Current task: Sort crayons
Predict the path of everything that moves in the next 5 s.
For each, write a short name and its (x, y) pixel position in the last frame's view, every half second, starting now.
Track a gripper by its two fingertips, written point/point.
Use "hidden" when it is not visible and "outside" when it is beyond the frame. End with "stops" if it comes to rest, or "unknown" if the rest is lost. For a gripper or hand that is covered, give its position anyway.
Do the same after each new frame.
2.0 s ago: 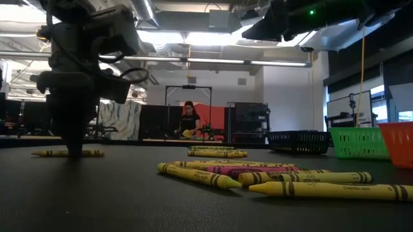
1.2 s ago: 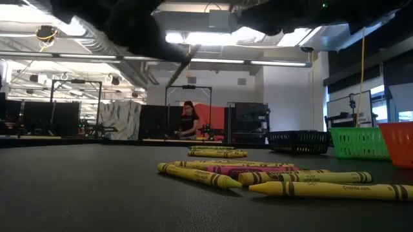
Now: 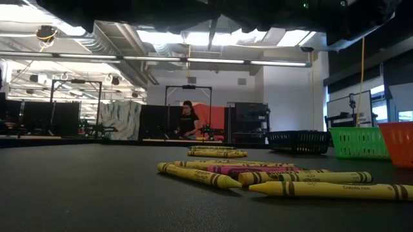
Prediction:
yellow-green crayon: (215, 22) (228, 46) (258, 81) (292, 119) hidden hidden hidden hidden hidden hidden hidden
left gripper: (219, 14)/(217, 16) (218, 28)/(216, 32) (217, 35)/(215, 39) (216, 39)/(214, 44) (211, 35)/(210, 38) (141, 100)/(144, 97) (15, 97)/(19, 95) outside outside outside outside
right gripper: (214, 7)/(216, 10) (220, 33)/(222, 35) (247, 73)/(249, 74) (280, 116)/(282, 117) (272, 112)/(271, 110) (234, 73)/(236, 75) (232, 69)/(235, 71) (231, 68)/(234, 71) (232, 70)/(235, 73) stops

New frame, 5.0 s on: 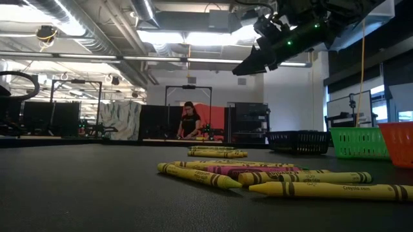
yellow crayon: hidden hidden hidden (183, 12) (203, 15) (207, 12) (244, 43) (298, 70) (347, 84) (410, 68) hidden
left gripper: outside outside outside (187, 3)/(185, 5) (205, 1)/(203, 2) (200, 0)/(197, 2) (204, 5)/(201, 12) (206, 12)/(203, 21) (206, 18)/(203, 26) stops
right gripper: (232, 71)/(236, 74) (227, 57)/(231, 61) (223, 44)/(227, 47) (216, 30)/(220, 34) (201, 14)/(205, 23) (201, 18)/(203, 21) (242, 51)/(244, 53) (297, 77)/(299, 78) (351, 94)/(352, 91) outside outside

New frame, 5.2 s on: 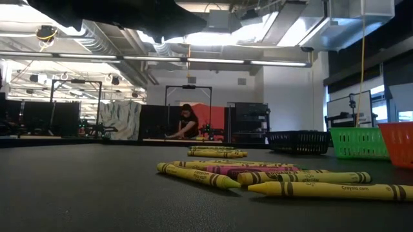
left gripper: (207, 23)/(203, 30) (175, 60)/(176, 63) (62, 100)/(65, 99) outside outside outside outside outside outside outside outside
right gripper: outside (345, 76)/(349, 79) (266, 34)/(269, 38) (239, 23)/(242, 27) (238, 28)/(241, 32) (238, 29)/(241, 32) (238, 30)/(241, 34) stops

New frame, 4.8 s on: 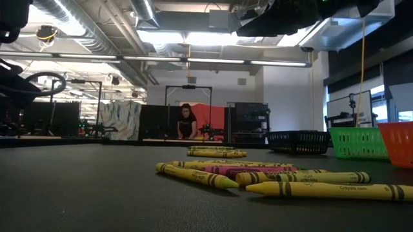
yellow-green crayon: hidden hidden hidden (193, 24) (215, 29) (217, 22) (225, 35) (292, 45) (306, 63) (300, 88) (298, 116)
left gripper: outside outside outside (201, 18)/(198, 20) (220, 24)/(218, 26) (223, 15)/(220, 17) (218, 28)/(216, 32) (212, 35)/(210, 41) (213, 37)/(210, 42) stops
right gripper: (236, 32)/(239, 36) (233, 25)/(236, 30) (229, 18)/(233, 23) (225, 11)/(229, 17) (215, 3)/(219, 9) (216, 6)/(218, 9) (212, 20)/(215, 23) (278, 37)/(281, 39) (292, 58)/(294, 60) (287, 85)/(290, 86) (285, 114)/(287, 115)

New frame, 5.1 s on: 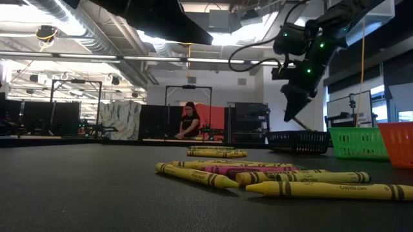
left gripper: (213, 39)/(211, 44) (205, 50)/(202, 55) (172, 75)/(174, 76) outside outside outside outside outside outside outside outside
right gripper: (285, 121)/(287, 121) (269, 107)/(272, 109) (242, 75)/(245, 78) (228, 52)/(232, 56) (225, 50)/(229, 53) (223, 47)/(227, 49) (223, 42)/(226, 45) (223, 43)/(226, 46) (223, 46)/(226, 49) stops

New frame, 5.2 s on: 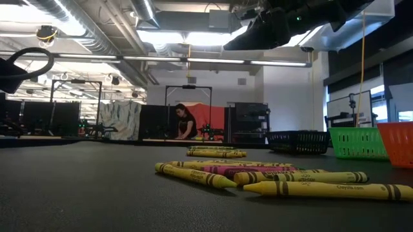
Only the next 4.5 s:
pink crayon: hidden hidden (144, 37) (197, 16) (208, 10) (241, 12) (303, 20) (358, 49) (352, 87) (363, 117)
left gripper: outside outside (145, 38)/(148, 37) (203, 10)/(201, 13) (212, 6)/(210, 9) (207, 4)/(205, 9) (201, 2)/(199, 8) (203, 4)/(201, 11) (201, 21)/(198, 29) (183, 53)/(179, 57)
right gripper: (223, 47)/(227, 50) (224, 44)/(228, 46) (220, 33)/(225, 36) (203, 1)/(209, 4) (206, 3)/(209, 6) (233, 2)/(235, 4) (284, 10)/(288, 11) (335, 48)/(338, 50) (333, 89)/(337, 89) (352, 127)/(354, 126)

